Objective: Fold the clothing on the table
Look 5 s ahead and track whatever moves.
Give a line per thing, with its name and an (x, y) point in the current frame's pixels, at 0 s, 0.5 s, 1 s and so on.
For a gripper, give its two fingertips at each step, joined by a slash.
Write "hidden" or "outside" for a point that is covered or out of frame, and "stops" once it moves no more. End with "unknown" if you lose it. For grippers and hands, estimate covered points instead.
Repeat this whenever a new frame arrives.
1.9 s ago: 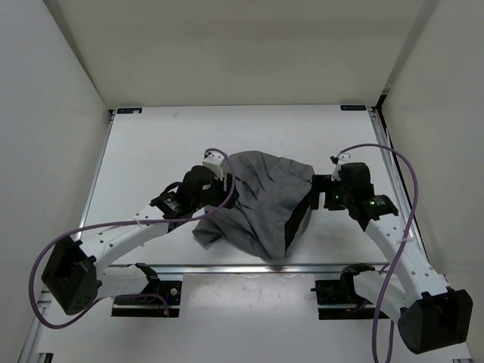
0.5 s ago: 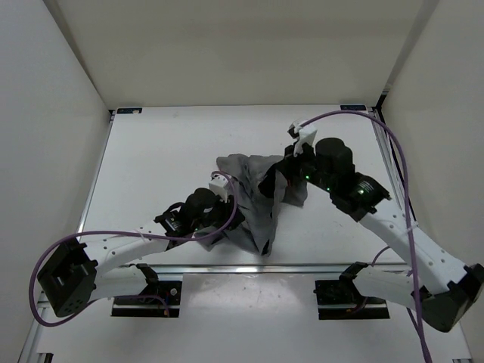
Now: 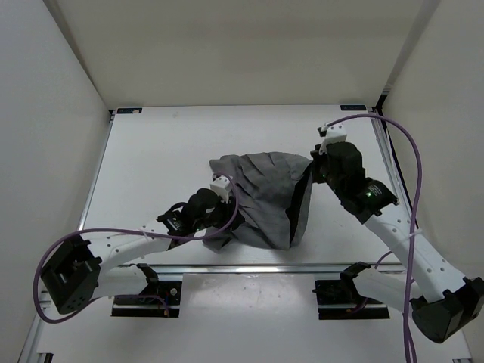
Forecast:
grey pleated skirt: (261, 199) (262, 200) (264, 199) (266, 198) (261, 189) (252, 176) stops
robot's left gripper: (237, 216)/(244, 219) (233, 218)/(240, 220) (229, 221)/(236, 223) (242, 227)/(249, 230) (246, 224)/(246, 224) (215, 188)/(215, 188) (233, 193)/(239, 194) (231, 213)/(237, 214) (230, 211)/(236, 212) (228, 213)/(234, 214) (227, 215)/(233, 216)
robot's right gripper: (313, 162)/(313, 162) (278, 157)/(278, 157) (320, 131)/(320, 131) (339, 164)/(358, 167) (325, 175)/(342, 178) (314, 188)/(329, 188) (297, 188)/(310, 187) (293, 187)/(304, 186) (295, 192)/(300, 191) (296, 181)/(296, 181) (327, 178)/(327, 178)

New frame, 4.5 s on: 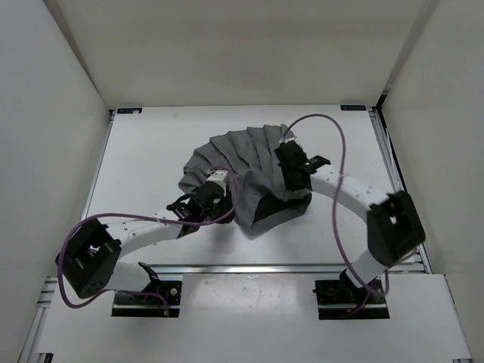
grey pleated skirt: (247, 176) (248, 177) (250, 177) (261, 185) (278, 194) (281, 193) (282, 189) (283, 188) (285, 187) (280, 180) (269, 171)
robot's left gripper: (228, 213)/(234, 213) (227, 215)/(233, 215) (215, 217)/(220, 217) (216, 217)/(221, 217) (226, 224)/(231, 224) (240, 213)/(242, 213) (236, 191)/(244, 192) (225, 214)/(236, 215) (241, 222)/(248, 222) (243, 215)/(243, 215) (219, 199)/(219, 199)
robot's right gripper: (296, 185)/(296, 185) (330, 177)/(330, 177) (258, 168)/(258, 168) (320, 185)/(320, 185) (343, 204)/(343, 204) (326, 218)/(326, 218) (319, 226)/(319, 226) (322, 224)/(322, 224) (324, 221)/(324, 221) (328, 214)/(328, 214) (325, 204)/(325, 204)

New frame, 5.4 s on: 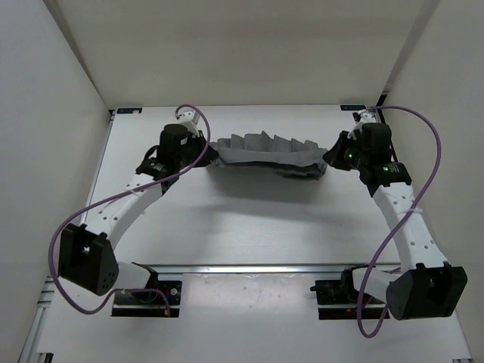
grey pleated skirt: (268, 155) (243, 183) (242, 219) (255, 140) (254, 189) (250, 202) (252, 183) (245, 199) (249, 194) (245, 181) (243, 178)
robot's left gripper: (216, 154)/(216, 154) (178, 164)/(178, 164) (187, 161)/(187, 161) (206, 107)/(206, 107) (200, 210)/(200, 210) (195, 212)/(195, 212) (201, 189)/(201, 189) (184, 204)/(184, 204) (198, 193)/(198, 193) (193, 176)/(195, 175) (195, 152)/(195, 152)
robot's right gripper: (326, 156)/(326, 156) (320, 176)/(320, 176) (312, 162)/(312, 162) (334, 118)/(334, 118) (308, 214)/(308, 214) (305, 228)/(305, 228) (311, 197)/(311, 197) (301, 224)/(301, 224) (305, 196)/(305, 196) (293, 166)/(295, 166) (296, 141)/(306, 143)

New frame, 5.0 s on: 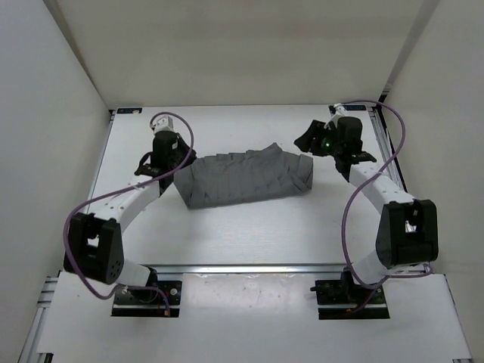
grey pleated skirt: (243, 178) (243, 178) (242, 177) (241, 176) (254, 182) (253, 185) (243, 188) (236, 193) (230, 193) stops
robot's left gripper: (195, 152)/(195, 152) (200, 189)/(200, 189) (203, 189)/(203, 189) (206, 189)/(206, 189) (223, 196)/(223, 196) (228, 200)/(228, 200) (228, 203)/(228, 203) (226, 205)/(226, 205) (220, 206)/(220, 206) (194, 190)/(194, 190) (237, 186)/(237, 186)
robot's right gripper: (296, 141)/(306, 143) (300, 175)/(314, 178) (303, 175)/(316, 182) (282, 174)/(286, 177) (300, 190)/(301, 190) (309, 191)/(310, 191) (258, 188)/(258, 188) (232, 195)/(233, 195) (217, 197)/(224, 196) (226, 182)/(232, 178) (252, 184)/(252, 184)

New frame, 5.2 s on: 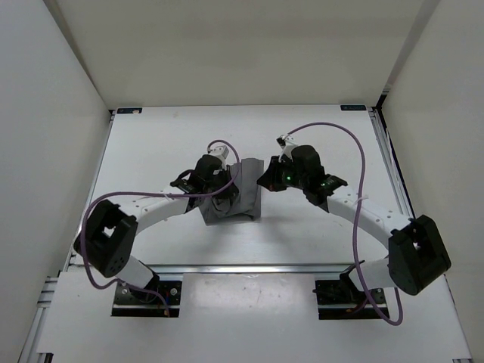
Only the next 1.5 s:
robot's left gripper: (237, 190)/(237, 190) (205, 198)/(205, 198) (194, 189)/(198, 188) (176, 215)/(187, 212)
robot's right gripper: (257, 181)/(257, 181) (256, 184)/(256, 184) (258, 183)/(271, 180) (297, 195)/(312, 197)

